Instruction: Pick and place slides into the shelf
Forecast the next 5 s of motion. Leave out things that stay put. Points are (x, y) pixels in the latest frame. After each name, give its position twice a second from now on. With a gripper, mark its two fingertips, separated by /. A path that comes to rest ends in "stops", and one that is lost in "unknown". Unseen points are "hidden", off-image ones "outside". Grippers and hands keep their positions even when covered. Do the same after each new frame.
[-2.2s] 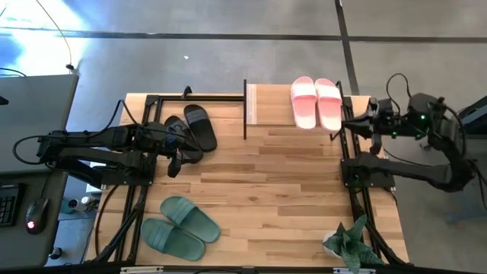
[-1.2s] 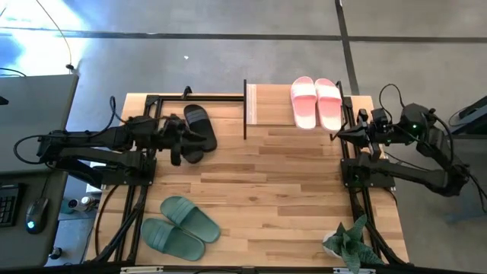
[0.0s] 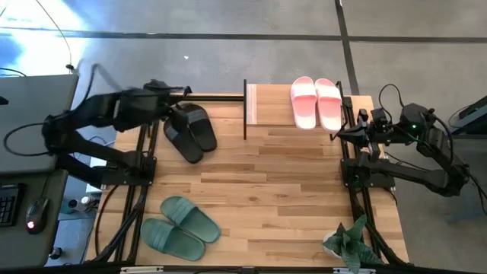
black slide sandal: (183, 139) (183, 139) (183, 139) (183, 139) (183, 139) (183, 139) (183, 139) (184, 134) (195, 122) (221, 125) (259, 154)
robot's left gripper: (186, 98)/(193, 104) (191, 114)/(198, 121) (175, 125)/(181, 131) (176, 133)/(182, 139) (172, 129)/(178, 135) (172, 129)/(177, 135) (174, 130)/(175, 133) (175, 129)/(175, 129) (184, 111)/(184, 112) (213, 96)/(213, 96) (258, 132)/(258, 132)

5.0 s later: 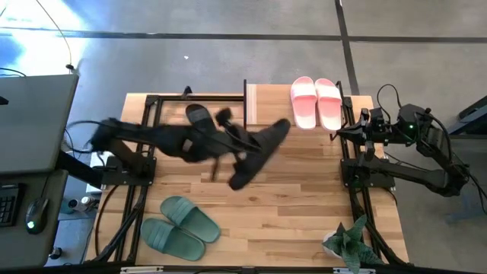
black slide sandal: (259, 154) (267, 169) (264, 163) (262, 153) (259, 150) stops
robot's left gripper: (258, 132)/(258, 132) (269, 159)/(269, 159) (263, 146)/(263, 146) (262, 138)/(262, 138) (260, 136)/(260, 136) (259, 135)/(259, 136) (259, 132)/(259, 138) (262, 134)/(262, 142) (257, 148)/(257, 157) (247, 161)/(247, 171) (232, 139)/(235, 147)

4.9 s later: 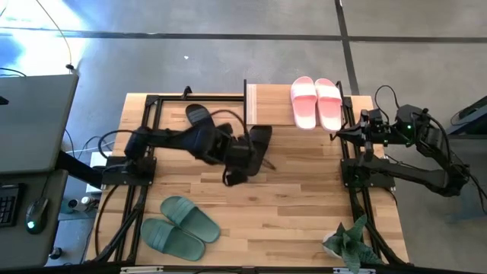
robot's left gripper: (236, 148)/(239, 156) (205, 120)/(208, 127) (202, 122)/(205, 129) (197, 122)/(199, 129) (197, 124)/(197, 124) (197, 123)/(197, 124) (202, 120)/(204, 124) (193, 113)/(198, 121) (192, 113)/(196, 121) (189, 110)/(194, 118) (192, 115)/(193, 116)

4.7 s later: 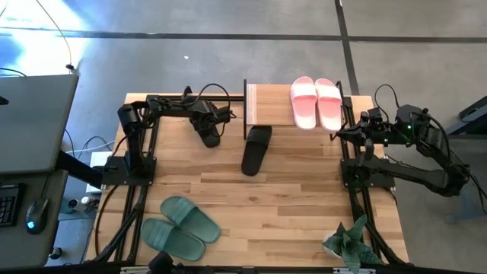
black slide sandal: (202, 124) (201, 123) (203, 122) (211, 120) (243, 143) (275, 174) (277, 174) (276, 163) (278, 154) stops
robot's left gripper: (190, 112)/(194, 118) (193, 116)/(193, 116) (194, 115)/(194, 116) (201, 104)/(201, 104) (238, 120)/(238, 120) (283, 157)/(283, 158) (278, 162)/(278, 162) (275, 146)/(275, 146) (276, 138)/(276, 138) (277, 135)/(277, 135) (278, 136)/(278, 140)

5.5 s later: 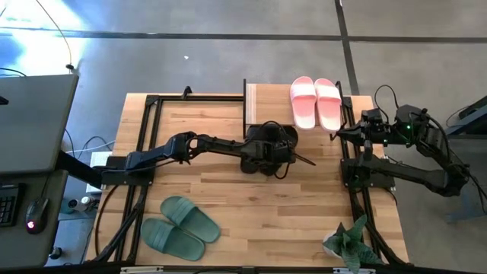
robot's left gripper: (278, 133)/(278, 141) (278, 137)/(278, 147) (274, 134)/(276, 145) (263, 146)/(264, 155) (233, 145)/(233, 145) (233, 177)/(233, 177) (231, 175)/(231, 175) (238, 175)/(238, 175) (238, 170)/(238, 170) (241, 172)/(241, 172) (251, 169)/(251, 169)
robot's right gripper: (335, 133)/(335, 133) (335, 133)/(335, 133) (335, 133)/(335, 133) (336, 135)/(336, 135) (335, 137)/(335, 137) (335, 139)/(335, 139) (324, 138)/(324, 138) (308, 148)/(308, 148) (292, 167)/(292, 167) (286, 174)/(286, 174) (286, 165)/(286, 165)

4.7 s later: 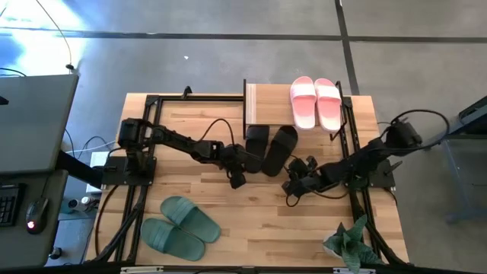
robot's left gripper: (245, 171)/(245, 171) (252, 166)/(252, 166) (250, 156)/(250, 156) (249, 156)/(249, 156) (244, 158)/(244, 158) (248, 170)/(248, 170) stops
robot's right gripper: (286, 172)/(286, 172) (288, 159)/(288, 159) (290, 148)/(290, 148) (290, 149)/(290, 149) (294, 159)/(294, 159) (293, 158)/(293, 158) (287, 154)/(287, 154) (287, 147)/(287, 147) (294, 154)/(294, 154) (284, 172)/(284, 172) (273, 175)/(273, 175)

